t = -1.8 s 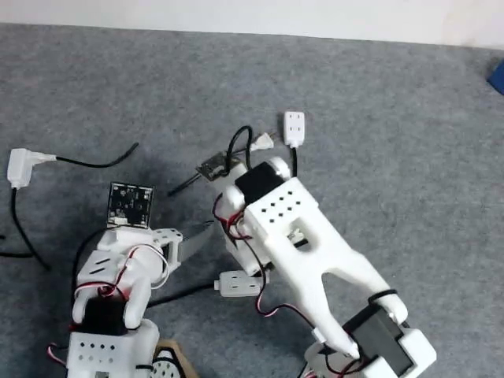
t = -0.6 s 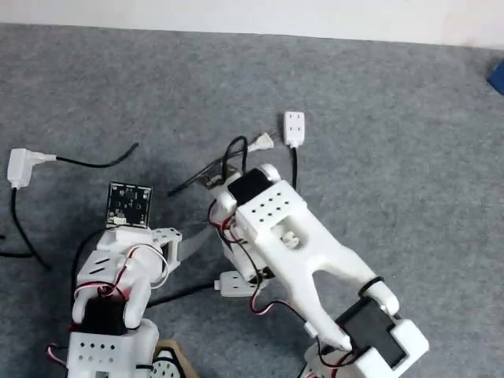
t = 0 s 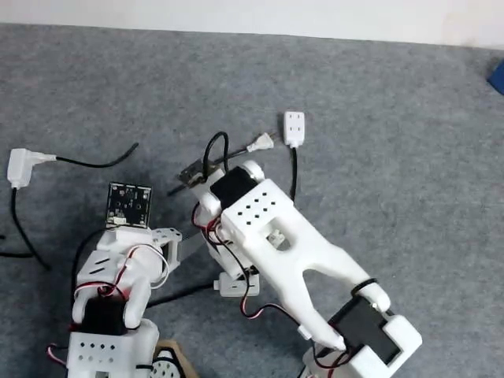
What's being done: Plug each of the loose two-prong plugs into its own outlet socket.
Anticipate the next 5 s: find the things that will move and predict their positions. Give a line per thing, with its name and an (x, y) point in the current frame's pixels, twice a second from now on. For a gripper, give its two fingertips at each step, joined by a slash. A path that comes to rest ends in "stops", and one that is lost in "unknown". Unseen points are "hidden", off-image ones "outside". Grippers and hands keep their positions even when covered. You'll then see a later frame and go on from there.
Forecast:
left gripper: (213, 223)/(142, 236) (213, 223)/(142, 236) (213, 223)/(142, 236) (213, 223)/(142, 236) (213, 223)/(142, 236) (213, 223)/(142, 236) (213, 223)/(142, 236) (213, 223)/(142, 236) (213, 223)/(142, 236) (214, 223)/(143, 237) (210, 253)/(159, 241)
right gripper: (243, 279)/(253, 268) (244, 279)/(254, 268) (247, 282)/(257, 271) (247, 282)/(257, 271) (248, 280)/(259, 269) (250, 277)/(260, 266) (248, 279)/(259, 269) (245, 283)/(256, 272) (243, 280)/(257, 269) (256, 233)/(277, 223) (313, 217)/(336, 215)

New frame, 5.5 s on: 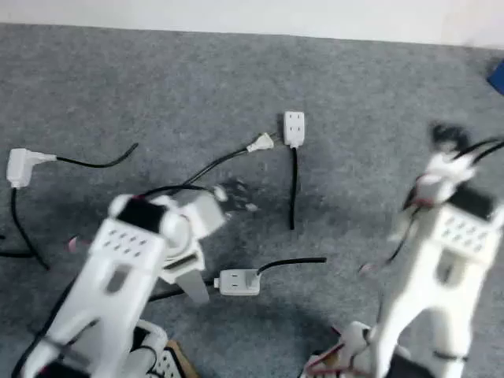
white outlet socket with black cord: (238, 282) (238, 282) hidden hidden hidden hidden hidden (57, 183) stops
white two-prong plug with black cord: (250, 277) (250, 277) hidden hidden hidden hidden hidden (80, 173) stops
left gripper: (203, 303)/(184, 248) (235, 308)/(232, 266) (159, 254)/(147, 227) (82, 201)/(62, 189) (53, 182)/(30, 177) (58, 186)/(33, 180) (83, 167)/(56, 160) (231, 158)/(206, 146) (300, 149)/(272, 133) (306, 138)/(280, 128) (302, 133)/(280, 127)
right gripper: (392, 239)/(414, 249) (361, 279)/(384, 282) (361, 279)/(384, 282) (361, 279)/(384, 282) (360, 279)/(383, 282) (358, 280)/(382, 283) (358, 280)/(382, 283) (356, 274)/(380, 277) (352, 275)/(376, 278) stops

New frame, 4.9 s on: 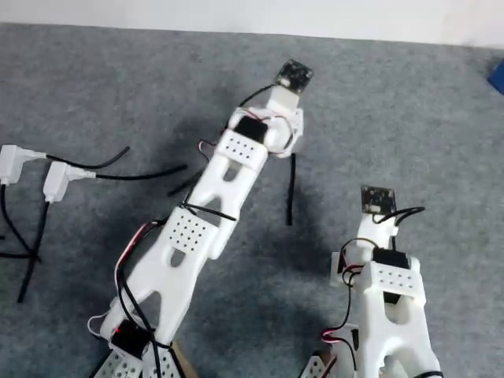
white outlet socket with black cord: (293, 126) hidden hidden hidden hidden (234, 250) (234, 250) (234, 251) (234, 251) (232, 243) (232, 240)
white two-prong plug with black cord: (262, 143) (264, 142) (268, 152) hidden (268, 152) stops
left gripper: (303, 130)/(280, 126) (297, 145)/(277, 132) (312, 170)/(298, 153) (265, 211)/(257, 191) (220, 248)/(213, 227) (220, 266)/(214, 244) (203, 236)/(194, 213) (237, 261)/(228, 236) (238, 269)/(228, 241) (235, 257)/(225, 234) (234, 256)/(223, 232)

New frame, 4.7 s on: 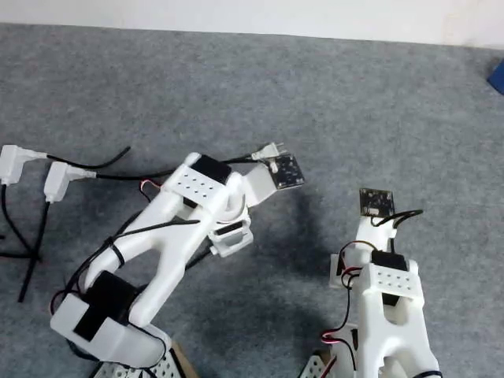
white outlet socket with black cord: (232, 240) (232, 241) (233, 242) (237, 266) (242, 274) stops
left gripper: (234, 252)/(224, 232) (233, 258)/(223, 232) (234, 260)/(225, 233) (233, 280)/(232, 254) (234, 291)/(236, 261) (227, 275)/(223, 247) (188, 197)/(159, 191) (186, 193)/(156, 193) (188, 193)/(157, 193) (190, 195)/(160, 195) (193, 197)/(162, 196)
right gripper: (348, 276)/(372, 278) (348, 276)/(372, 278) (348, 276)/(372, 278) (348, 276)/(372, 278) (348, 276)/(372, 278) (341, 270)/(365, 271) (302, 224)/(326, 222) (265, 150)/(287, 161) (259, 142)/(277, 160) (261, 143)/(274, 157) (261, 143)/(271, 154)

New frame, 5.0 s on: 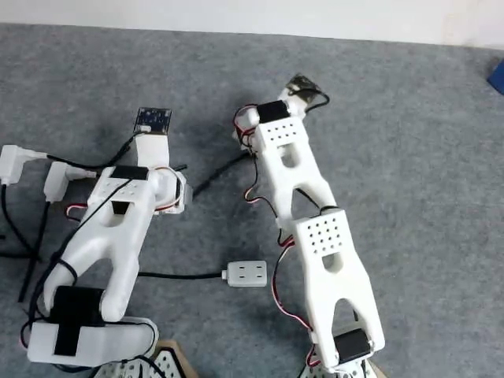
white two-prong plug with black cord: (266, 148) (277, 176) (304, 223) (307, 254) (313, 259) (289, 238) (267, 222) (256, 231) (245, 240) (235, 249) (248, 249)
left gripper: (193, 197)/(162, 196) (190, 197)/(162, 196) (187, 198)/(162, 196) (187, 198)/(162, 196) (191, 201)/(167, 198) (201, 199)/(175, 193) (211, 199)/(180, 191) (216, 208)/(174, 200) (221, 218)/(168, 209) (226, 226)/(165, 219) (223, 225)/(164, 220)
right gripper: (261, 143)/(271, 154) (273, 178)/(285, 179) (300, 231)/(313, 224) (302, 258)/(316, 252) (306, 261)/(320, 258) (283, 242)/(297, 236) (262, 229)/(276, 221) (251, 238)/(264, 228) (240, 247)/(252, 236) (232, 255)/(243, 244) (244, 255)/(255, 245)

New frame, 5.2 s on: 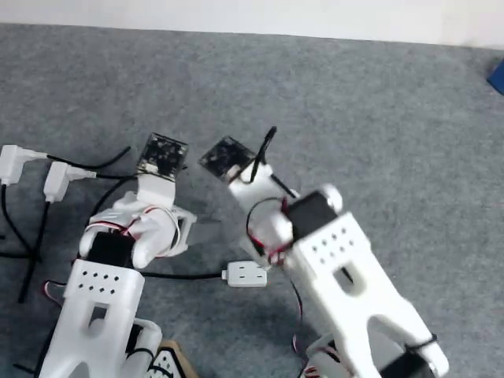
white two-prong plug with black cord: (254, 249) (257, 252) (242, 264) (248, 265) (253, 265) (257, 266) (266, 269) (263, 272) (258, 272) (258, 270) (258, 265)
left gripper: (221, 224)/(163, 220) (216, 209)/(153, 214) (216, 207)/(153, 214) (216, 207)/(153, 214) (216, 207)/(153, 214) (216, 207)/(153, 214) (216, 207)/(153, 214) (216, 207)/(153, 214) (216, 207)/(153, 214) (216, 207)/(153, 214) (218, 213)/(158, 217)
right gripper: (250, 254)/(261, 244) (252, 257)/(265, 248) (237, 269)/(249, 259) (242, 270)/(254, 260) (246, 269)/(259, 261) (250, 270)/(263, 262) (259, 273)/(272, 265) (256, 277)/(269, 268) (252, 277)/(264, 267) (249, 271)/(264, 261) (266, 236)/(287, 226)

